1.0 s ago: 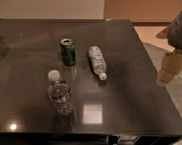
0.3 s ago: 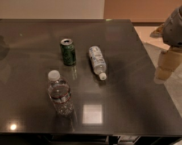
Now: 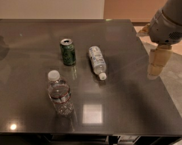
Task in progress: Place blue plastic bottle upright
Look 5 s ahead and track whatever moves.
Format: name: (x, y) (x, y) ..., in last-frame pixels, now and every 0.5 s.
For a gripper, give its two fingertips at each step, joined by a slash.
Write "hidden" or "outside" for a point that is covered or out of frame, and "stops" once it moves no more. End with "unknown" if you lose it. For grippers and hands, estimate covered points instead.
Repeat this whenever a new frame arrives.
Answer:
clear plastic bottle with blue-white label: (98, 61) (98, 61) (98, 61) (98, 61) (98, 61) (98, 61) (98, 61) (98, 61) (98, 61) (99, 60) (101, 54)
robot gripper with beige fingers: (137, 35)/(152, 78) (118, 36)/(141, 72) (102, 37)/(131, 67) (91, 41)/(125, 65) (85, 47)/(122, 65) (81, 55)/(121, 65) (79, 61)/(119, 65) (83, 65)/(116, 67) (91, 69)/(108, 69) (91, 66)/(108, 68) (92, 58)/(108, 63)

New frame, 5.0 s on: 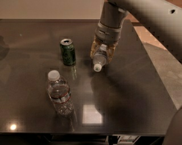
clear plastic bottle with blue-white label: (101, 54) (102, 48) (105, 47) (106, 47) (106, 45) (106, 43) (109, 43) (112, 44) (114, 46) (115, 48) (114, 48)
robot gripper with beige fingers: (92, 58)/(108, 63) (91, 49)/(105, 59) (92, 42)/(102, 56) (95, 39)/(100, 52) (98, 35)/(98, 48) (103, 33)/(100, 45) (108, 32)/(104, 44) (112, 33)/(108, 44) (115, 36)/(111, 46) (116, 38)/(112, 48) (116, 38)/(111, 48)

